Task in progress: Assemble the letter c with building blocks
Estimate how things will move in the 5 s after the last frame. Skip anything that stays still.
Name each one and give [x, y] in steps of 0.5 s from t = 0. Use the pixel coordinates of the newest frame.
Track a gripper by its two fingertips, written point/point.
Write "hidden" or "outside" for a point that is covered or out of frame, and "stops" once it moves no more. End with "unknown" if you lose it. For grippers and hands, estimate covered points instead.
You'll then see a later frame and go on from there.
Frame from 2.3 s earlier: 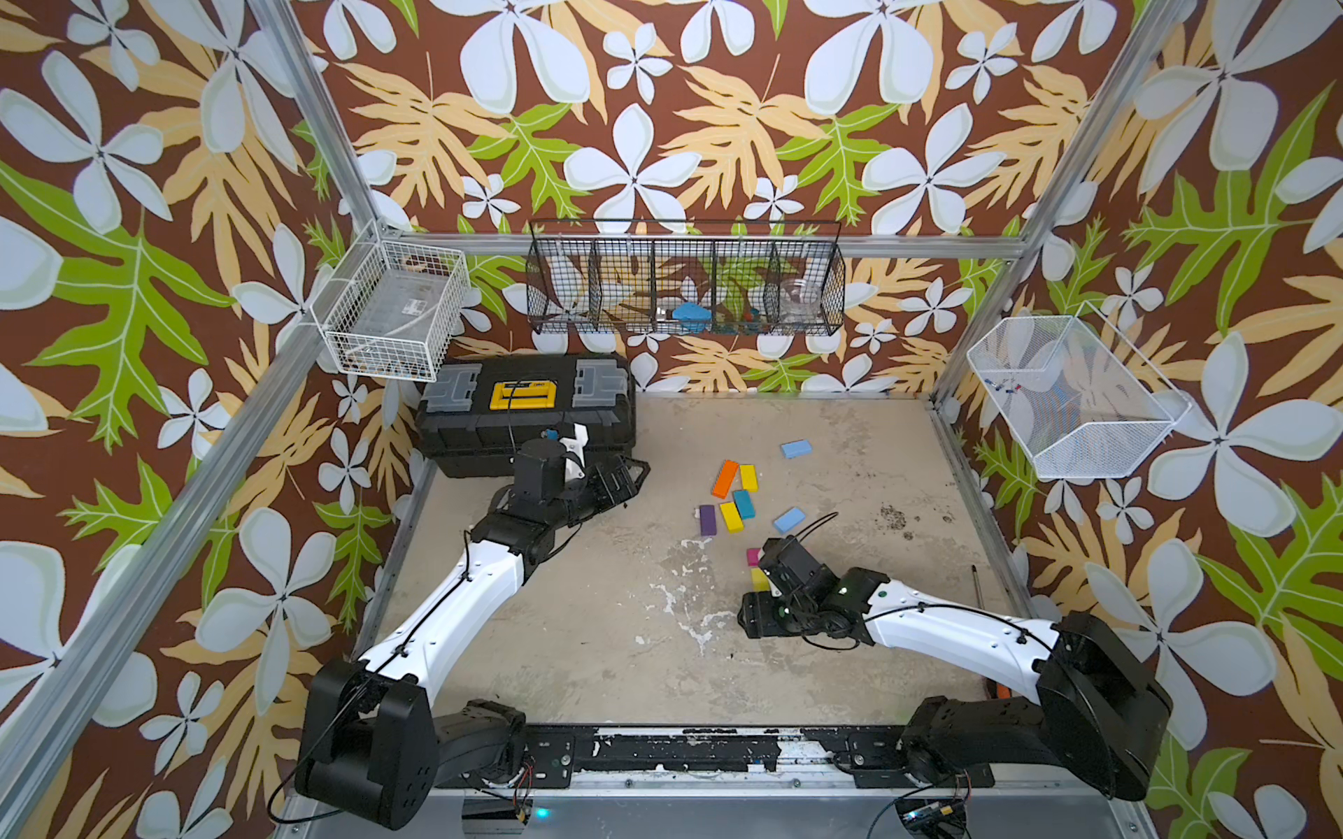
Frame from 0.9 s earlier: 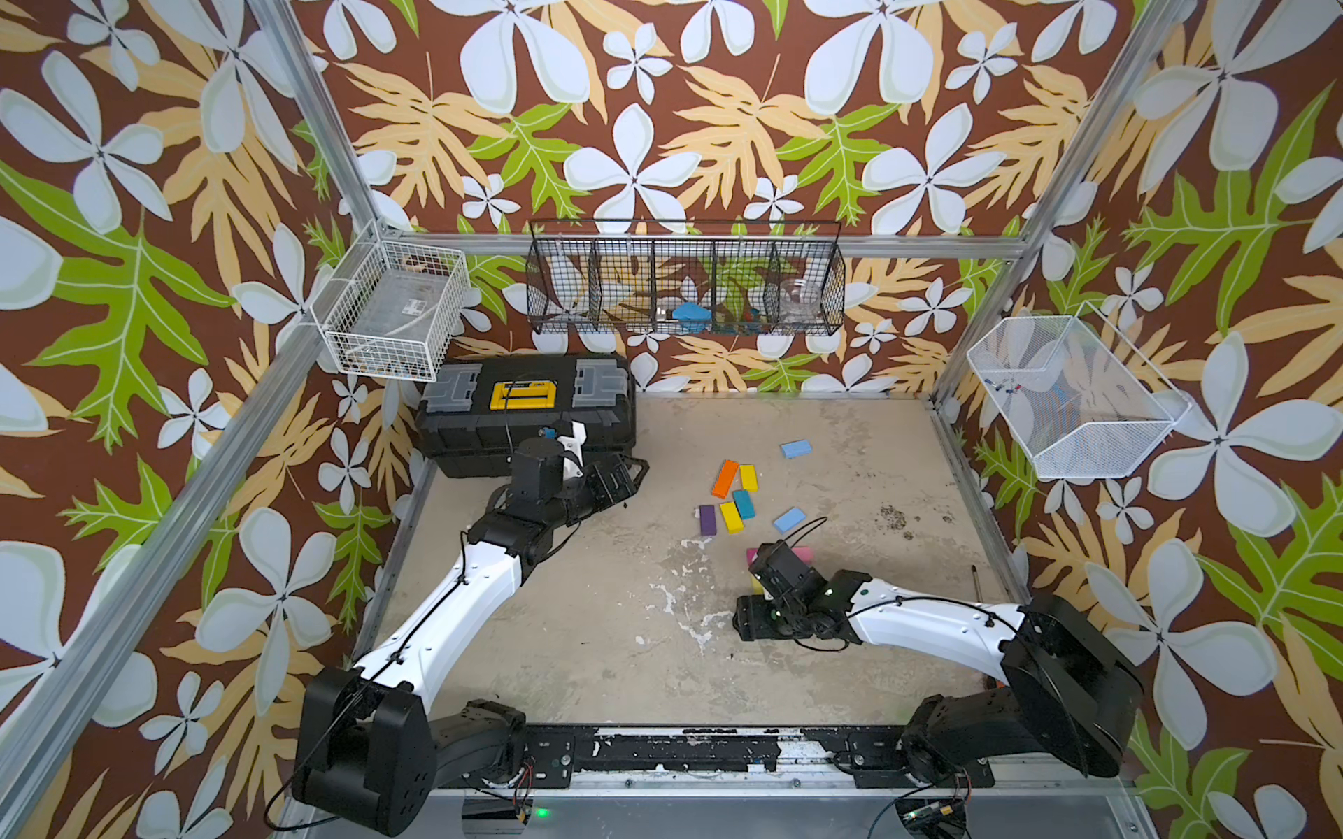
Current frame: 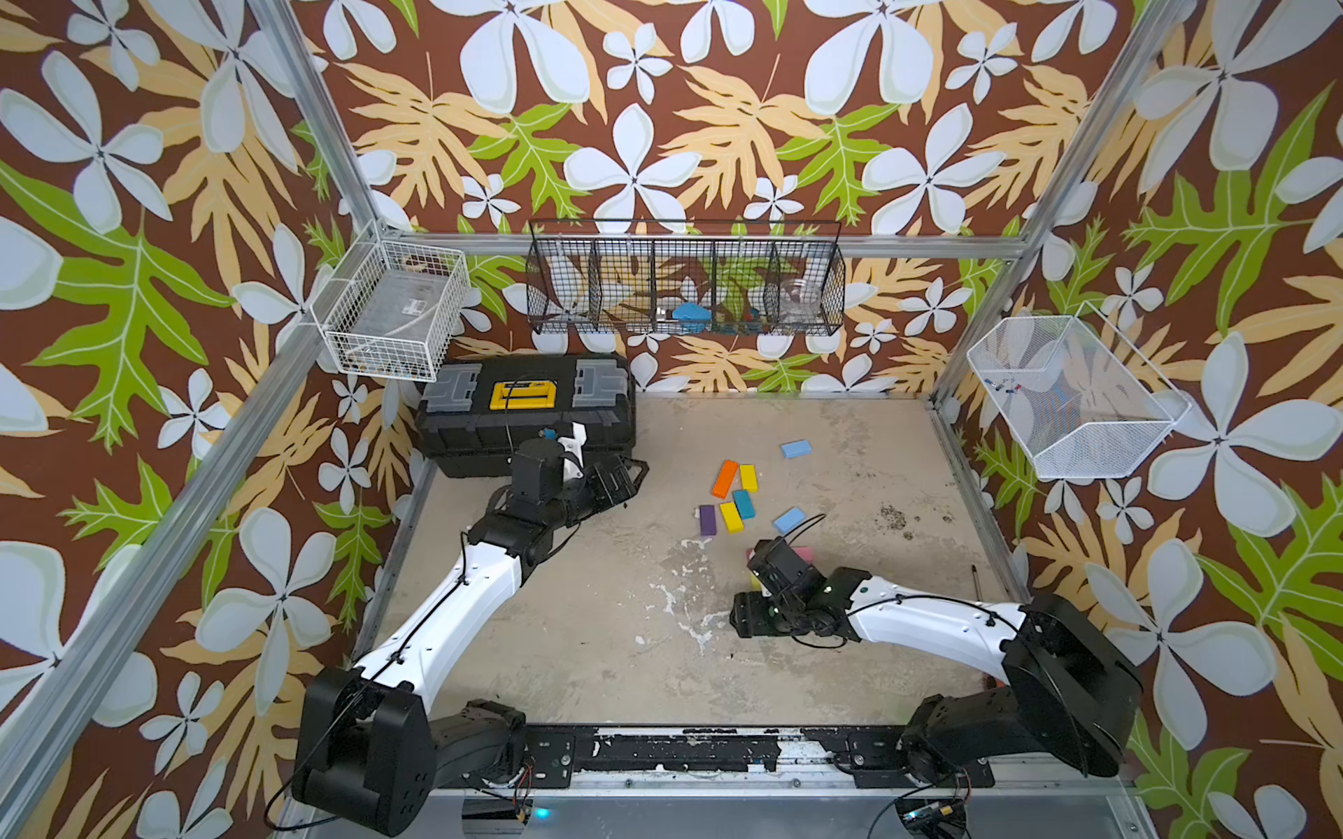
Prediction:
robot's left gripper: [610, 486]/[646, 466] [610, 485]/[646, 466] [610, 486]/[646, 467] [609, 487]/[646, 468] [609, 487]/[646, 468] [610, 489]/[647, 470] [622, 497]/[659, 478] [665, 490]/[708, 482] [682, 503]/[725, 503] [682, 513]/[721, 514] [694, 515]/[722, 516]
robot's right gripper: [732, 620]/[767, 619] [728, 621]/[763, 620] [727, 623]/[761, 621] [726, 621]/[760, 620] [724, 620]/[759, 619] [717, 559]/[753, 560] [728, 505]/[765, 512] [745, 436]/[776, 455] [755, 397]/[779, 422] [752, 386]/[772, 412] [758, 375]/[776, 401]

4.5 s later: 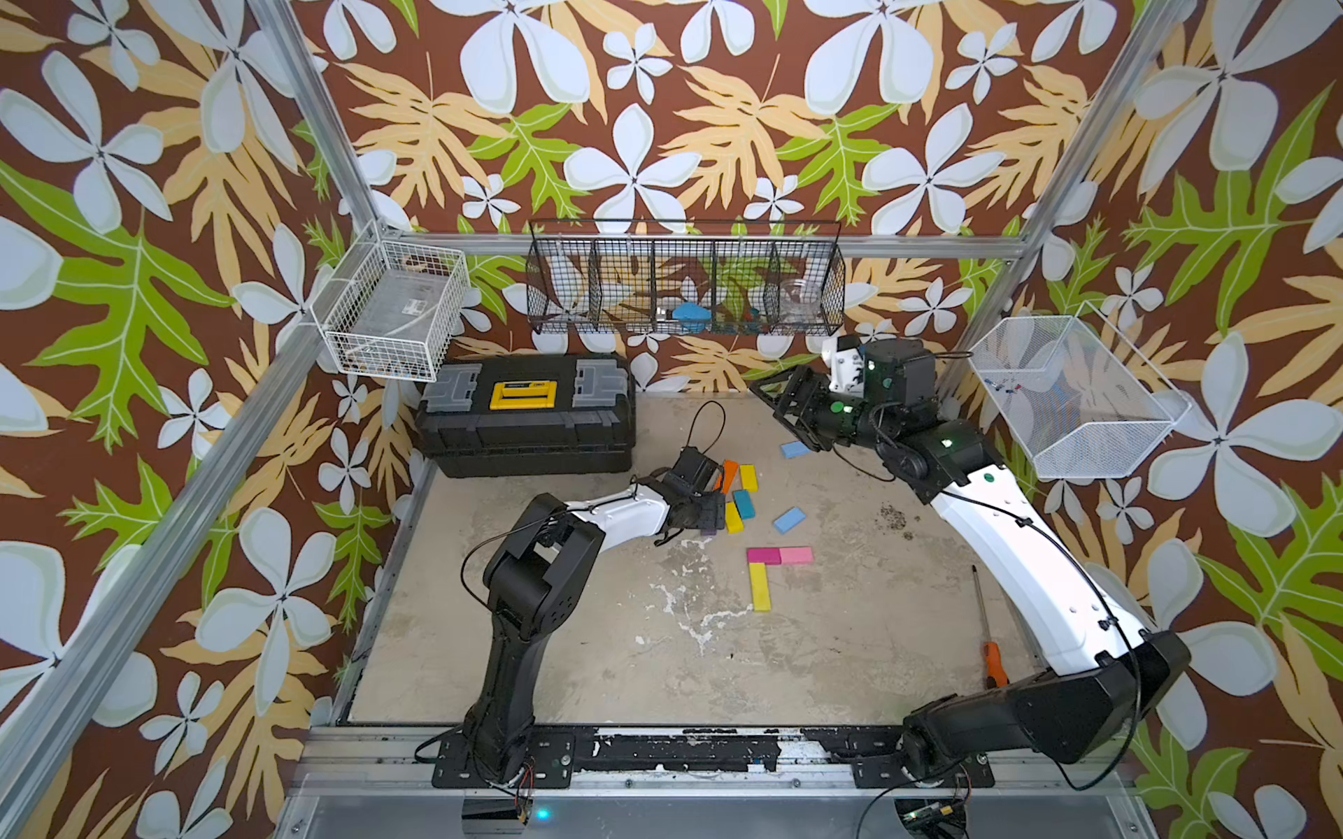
robot's left gripper: [682, 513]/[721, 514] [694, 515]/[722, 516] [705, 517]/[723, 518] [698, 510]/[710, 512] [735, 559]/[748, 569] [780, 609]/[791, 623] [784, 625]/[793, 640] [776, 623]/[793, 650] [749, 566]/[787, 607] [650, 499]/[699, 508] [607, 489]/[655, 486]
robot's right gripper: [752, 386]/[772, 412] [758, 375]/[776, 401] [779, 403]/[798, 430] [797, 483]/[822, 507] [833, 539]/[863, 563] [853, 577]/[882, 605] [852, 583]/[881, 610] [853, 582]/[882, 609] [836, 583]/[866, 601] [782, 601]/[820, 607] [759, 628]/[799, 627]

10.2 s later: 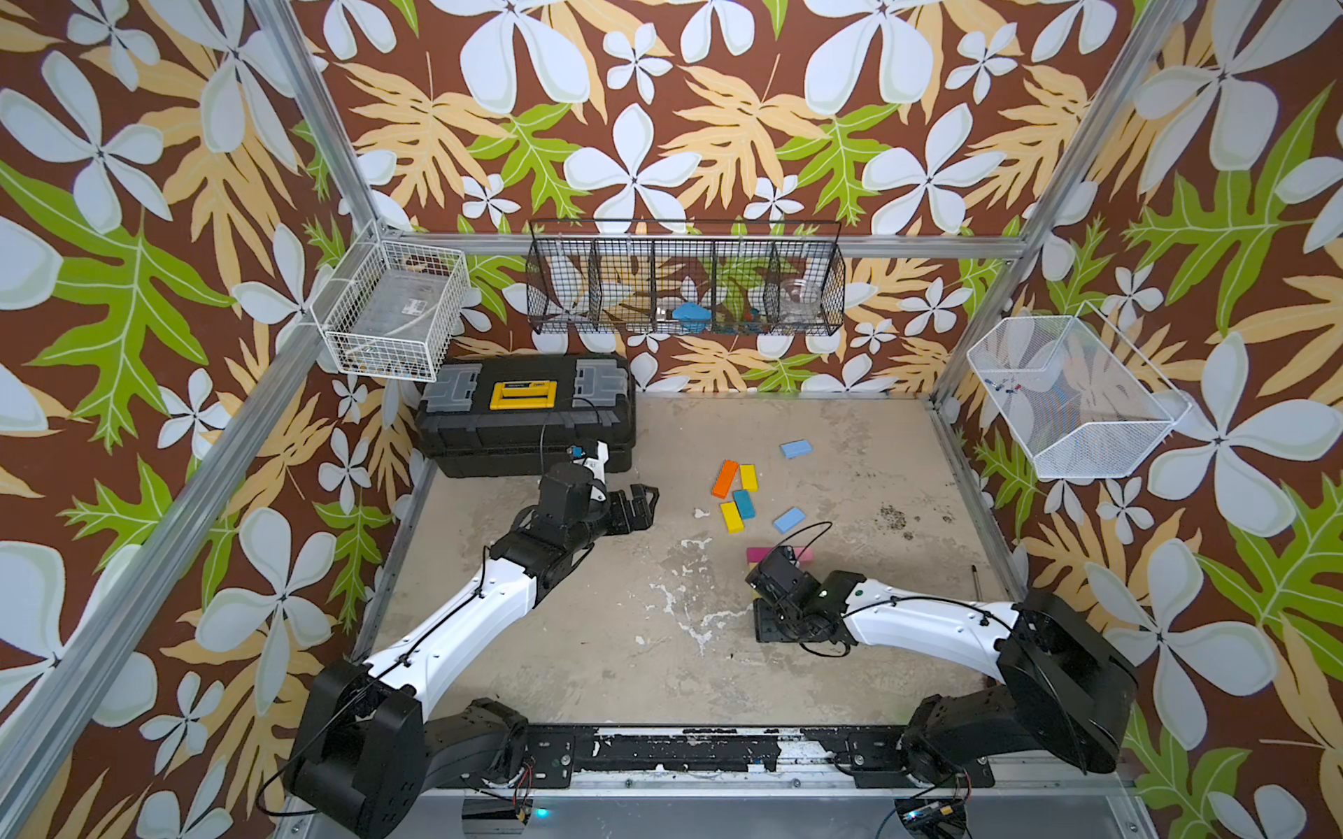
robot's right gripper: [758, 624]/[791, 624] [757, 622]/[790, 622] [756, 622]/[791, 622] [755, 551]/[793, 555] [781, 487]/[818, 492] [781, 516]/[817, 513] [776, 523]/[811, 519] [775, 518]/[809, 514] [778, 519]/[805, 516] [779, 521]/[806, 519] [780, 530]/[813, 529]

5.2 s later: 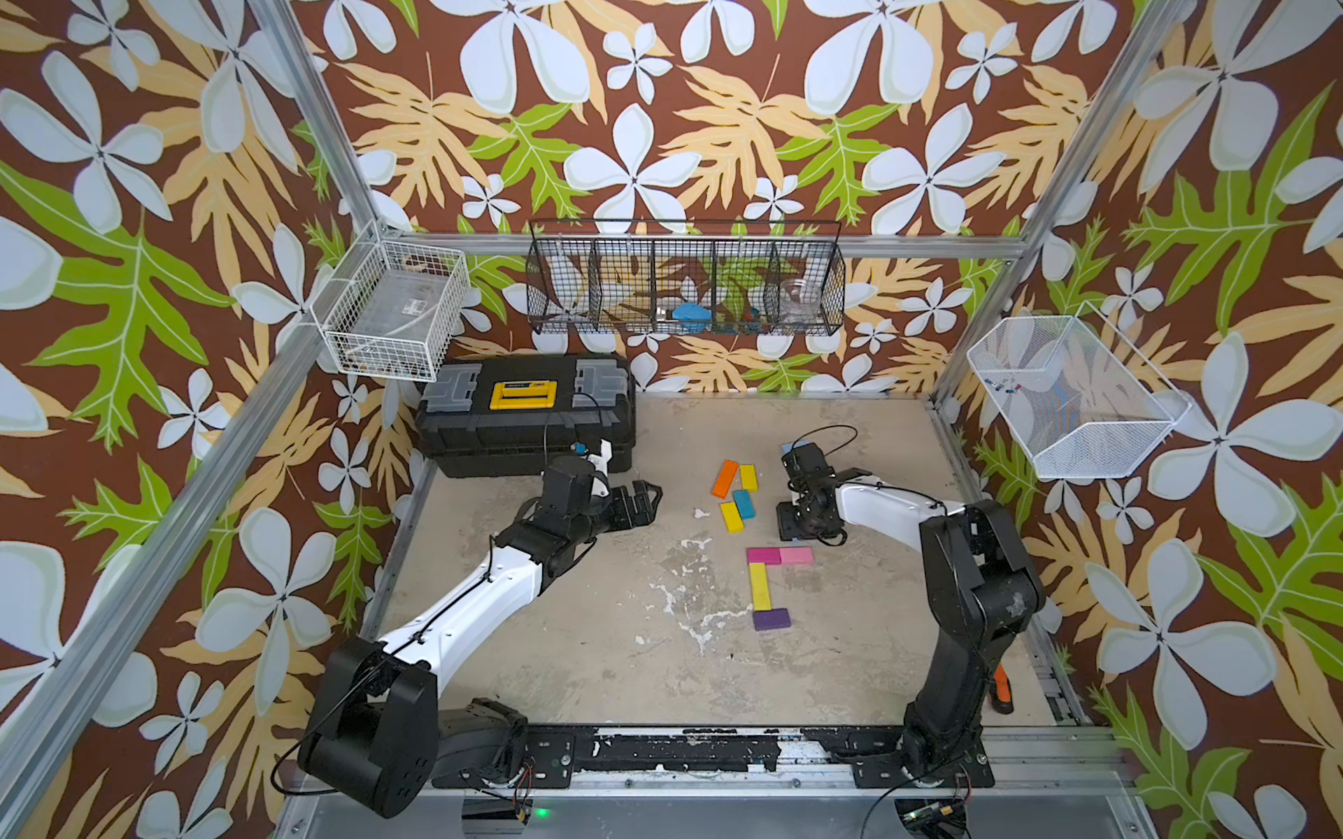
robot's right gripper: [783, 531]/[810, 529] [790, 526]/[819, 526] [790, 585]/[821, 586] [796, 608]/[827, 609] [793, 610]/[826, 611] [785, 594]/[819, 595] [761, 594]/[795, 593] [765, 598]/[800, 597] [771, 595]/[807, 596] [764, 589]/[797, 591] [750, 595]/[783, 595]

